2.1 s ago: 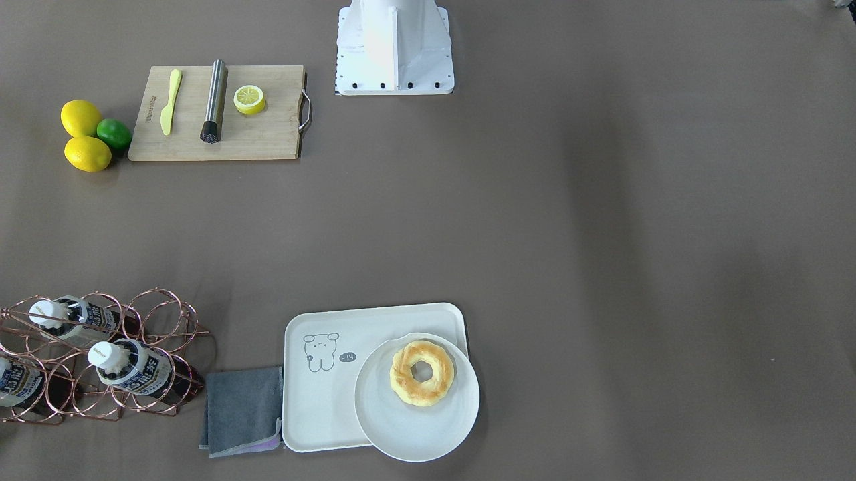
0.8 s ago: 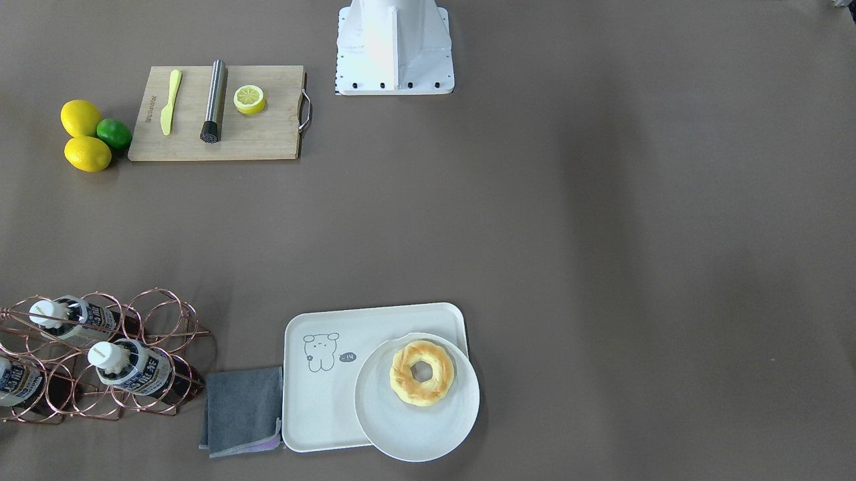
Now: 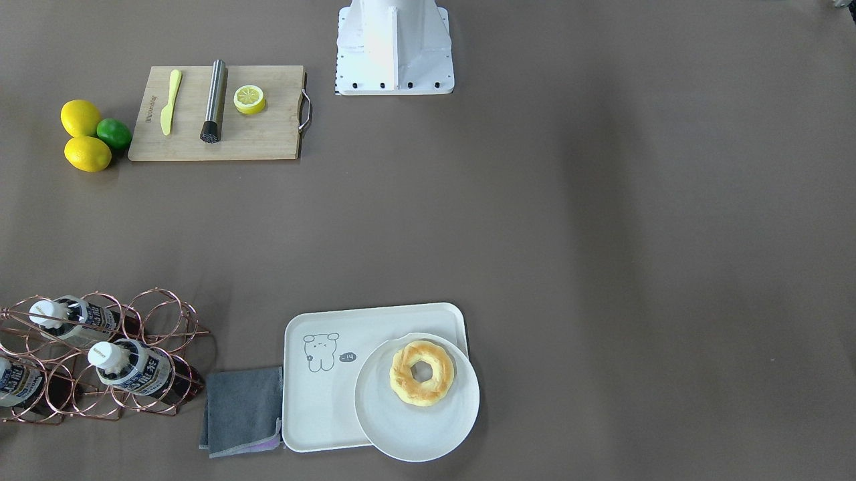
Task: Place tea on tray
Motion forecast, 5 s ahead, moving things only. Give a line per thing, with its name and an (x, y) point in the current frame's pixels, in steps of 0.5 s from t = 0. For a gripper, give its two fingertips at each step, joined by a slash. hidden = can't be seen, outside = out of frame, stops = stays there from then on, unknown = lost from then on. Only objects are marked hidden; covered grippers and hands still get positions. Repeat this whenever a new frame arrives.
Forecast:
tea bottle with white cap: (88, 321) (88, 321) (88, 321) (88, 321) (88, 321) (88, 321) (88, 321) (88, 321) (90, 321) (73, 309) (55, 296)
robot's right gripper: outside outside outside (42, 243)/outside (68, 283)/(6, 288) (74, 305)/(20, 312) (63, 310)/(14, 316) (61, 317)/(16, 321) (57, 320)/(24, 323) (37, 321)/(10, 324) outside

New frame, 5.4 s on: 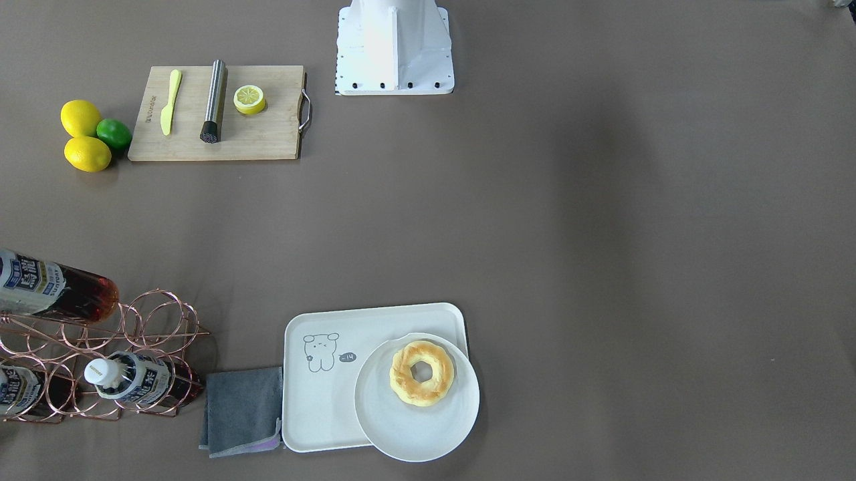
tea bottle with white cap: (43, 287) (158, 250) (266, 215) (315, 205) (364, 194) (394, 190) (398, 195) stops
robot's left gripper: outside outside outside outside outside outside outside outside outside outside/(819, 167) (721, 203)/(666, 178)
robot's right gripper: outside (49, 206)/(16, 210) (244, 189)/(216, 191) (352, 179)/(328, 179) (394, 164)/(373, 163) (400, 165)/(380, 164) (407, 172)/(387, 172) (407, 175)/(386, 174) (420, 171)/(367, 169) (376, 193)/(315, 192) (312, 221)/(252, 226)

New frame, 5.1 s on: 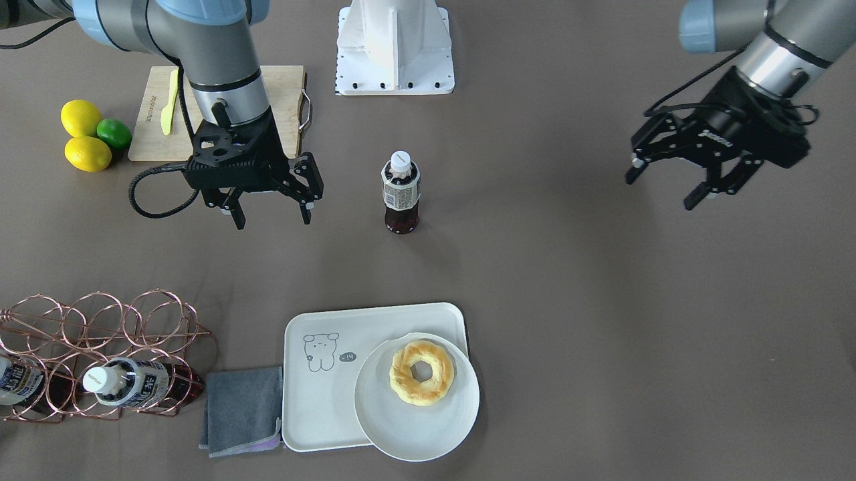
tea bottle with white cap: (401, 196) (401, 196) (401, 196) (401, 196) (401, 196) (401, 196) (401, 196) (399, 196) (393, 194) (387, 192) (365, 221)
robot's left gripper: (688, 205)/(633, 180) (537, 191)/(481, 173) (459, 157)/(404, 145) (438, 155)/(384, 147) (431, 157)/(379, 153) (428, 159)/(381, 156) (429, 161)/(383, 159) (428, 165)/(382, 162) (423, 166)/(383, 164) (407, 159)/(387, 158) (392, 171)/(370, 169)
robot's right gripper: (305, 223)/(244, 228) (249, 219)/(188, 226) (174, 216)/(113, 225) (152, 215)/(90, 224) (151, 213)/(89, 223) (152, 213)/(89, 223) (153, 213)/(91, 223) (154, 214)/(92, 224) (155, 213)/(92, 224) (150, 213)/(88, 224) (102, 205)/(41, 213)

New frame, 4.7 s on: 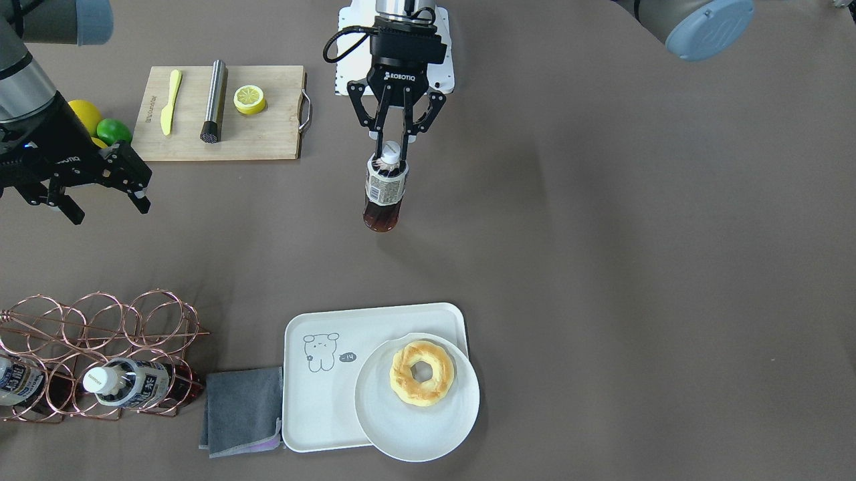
tea bottle with white cap: (385, 191) (352, 239) (322, 296) (306, 346) (311, 353) (315, 355) (319, 353) stops
robot's left gripper: (402, 157)/(382, 155) (378, 190)/(354, 189) (325, 264)/(297, 266) (303, 324)/(276, 326) (309, 335)/(284, 338) (308, 330)/(284, 332) (309, 329)/(284, 329) (319, 318)/(252, 313) (446, 275)/(378, 263) (679, 245)/(615, 231) outside/(824, 219)
robot's right gripper: (141, 211)/(79, 221) (72, 198)/(12, 204) outside outside outside outside outside outside outside outside outside

